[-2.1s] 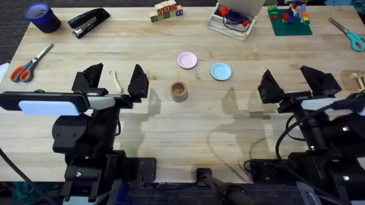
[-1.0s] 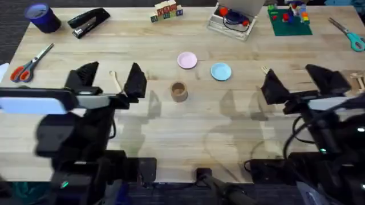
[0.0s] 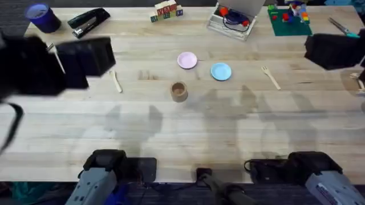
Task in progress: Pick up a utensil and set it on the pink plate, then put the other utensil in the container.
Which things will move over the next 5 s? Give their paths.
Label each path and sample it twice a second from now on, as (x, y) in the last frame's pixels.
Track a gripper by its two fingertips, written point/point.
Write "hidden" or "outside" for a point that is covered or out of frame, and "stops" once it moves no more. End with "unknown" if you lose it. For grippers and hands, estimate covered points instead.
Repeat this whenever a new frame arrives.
robot's left gripper: (45, 43)/(99, 43) (52, 33)/(103, 31) (63, 49)/(110, 45) (78, 60)/(117, 54) (86, 74)/(117, 64) (99, 77)/(125, 68) (104, 81)/(128, 71) (105, 82)/(128, 72) (107, 84)/(129, 74) stops
robot's right gripper: (312, 36)/(360, 31) (305, 45)/(349, 41) (300, 45)/(343, 42) (300, 45)/(343, 41) (300, 45)/(343, 41) (299, 45)/(341, 41) stops

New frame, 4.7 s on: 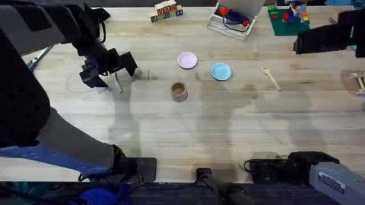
wooden spoon: (116, 81) (119, 79) (121, 79) (126, 64) (142, 49) (161, 43) (173, 44) (179, 50) (183, 53) (184, 55) (184, 57)
robot's left gripper: (108, 84)/(129, 74) (119, 77)/(120, 76) (120, 77)/(120, 77) (125, 64)/(126, 64) (143, 39)/(143, 39) (163, 38)/(163, 38) (175, 38)/(175, 38) (181, 45)/(181, 45) (187, 49)/(187, 49) stops

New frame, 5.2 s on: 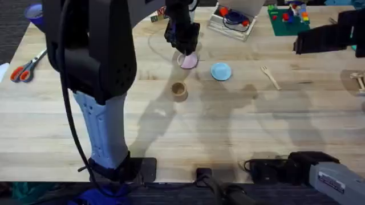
robot's left gripper: (186, 52)/(186, 52) (187, 51)/(187, 51) (185, 56)/(185, 56) (183, 55)/(188, 56) (181, 55)/(193, 56) (178, 41)/(199, 44) (175, 8)/(206, 10) (164, 17)/(195, 25) (142, 41)/(177, 52) (107, 76)/(147, 90) (104, 89)/(142, 117)

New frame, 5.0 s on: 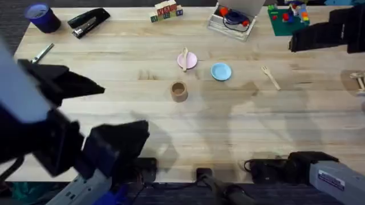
robot's left gripper: (104, 89)/(142, 117) (106, 92)/(143, 123) (106, 93)/(142, 124) (105, 95)/(142, 126) (103, 107)/(138, 138) stops
robot's right gripper: (294, 44)/(334, 41) (288, 69)/(322, 60) (277, 78)/(301, 68) (267, 72)/(288, 63) (265, 71)/(286, 62) (262, 77)/(281, 68) (259, 80)/(278, 72) (258, 79)/(278, 73) (266, 73)/(270, 72) (269, 72)/(269, 72) (269, 75)/(269, 75)

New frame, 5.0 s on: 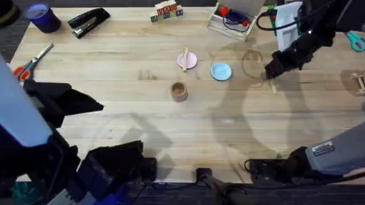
wooden fork: (270, 80) (274, 58) (259, 37) (251, 21) (248, 16) (234, 21) (218, 28) (201, 34) (188, 47) (181, 54) (179, 57)
robot's right gripper: (269, 75)/(269, 75) (274, 53)/(274, 53) (259, 30)/(259, 30) (252, 11)/(252, 11) outside (232, 12)/(232, 12) (215, 24)/(215, 24) (203, 31)/(203, 31) (188, 43)/(188, 43) (183, 51)/(183, 51) (181, 52)/(181, 52)

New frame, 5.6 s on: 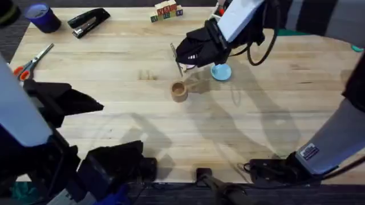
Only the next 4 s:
wooden fork: (177, 60) (175, 65) (176, 72) (175, 76) (175, 80) (173, 88) stops
robot's right gripper: (177, 57)/(177, 57) (175, 63)/(175, 63) (175, 69)/(175, 69) (175, 74)/(174, 74) (175, 77)/(175, 77) (177, 84)/(171, 73) (180, 87)/(170, 69) (179, 65)/(177, 60) (188, 58)/(194, 50)

